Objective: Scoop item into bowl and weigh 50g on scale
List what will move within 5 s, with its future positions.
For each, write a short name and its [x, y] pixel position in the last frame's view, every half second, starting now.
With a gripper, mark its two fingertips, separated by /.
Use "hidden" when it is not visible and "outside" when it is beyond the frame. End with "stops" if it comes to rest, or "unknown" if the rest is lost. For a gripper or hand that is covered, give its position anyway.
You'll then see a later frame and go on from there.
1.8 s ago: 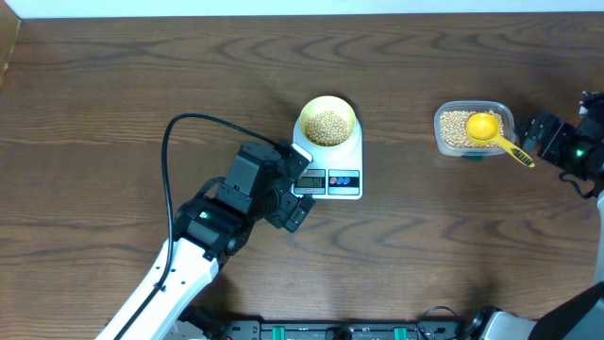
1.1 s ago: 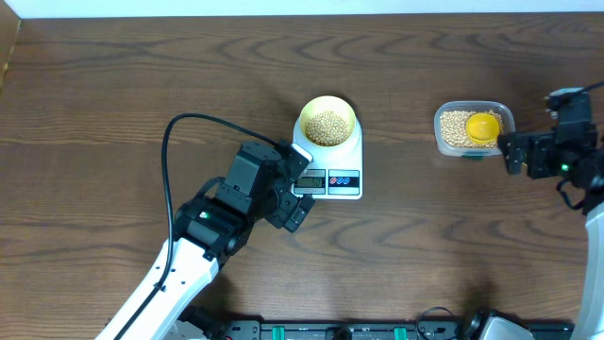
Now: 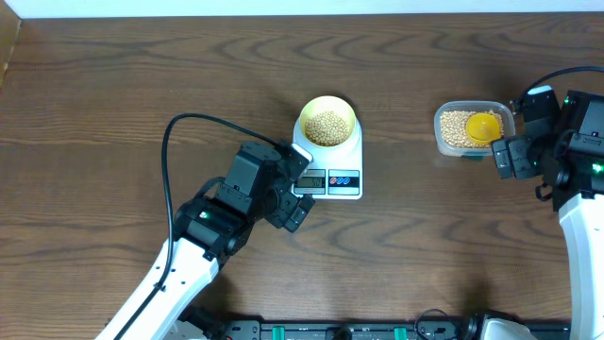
robot's left gripper: [271, 167]/[309, 197] [271, 167]/[309, 197] [271, 167]/[309, 197] [271, 167]/[309, 197] [271, 167]/[309, 197] [270, 169]/[308, 199] [265, 176]/[303, 205] [265, 176]/[303, 205] [266, 172]/[305, 201] [266, 160]/[310, 174] [283, 166]/[326, 172]

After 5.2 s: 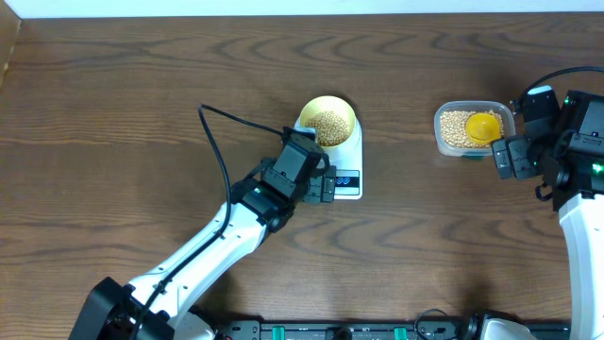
robot's left gripper: [286, 167]/[330, 173] [297, 163]/[340, 173] [295, 162]/[339, 172] [280, 159]/[326, 170] [224, 162]/[271, 168] [188, 169]/[238, 175] [187, 185]/[236, 190] [178, 192]/[227, 192] stops

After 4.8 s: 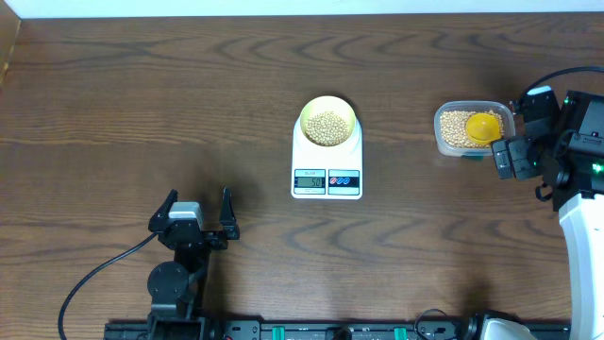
robot's right gripper: [500, 148]/[556, 133] [500, 148]/[556, 133] [510, 114]/[576, 115] [471, 176]/[523, 182] [468, 191]/[519, 198] [473, 187]/[526, 193] stops

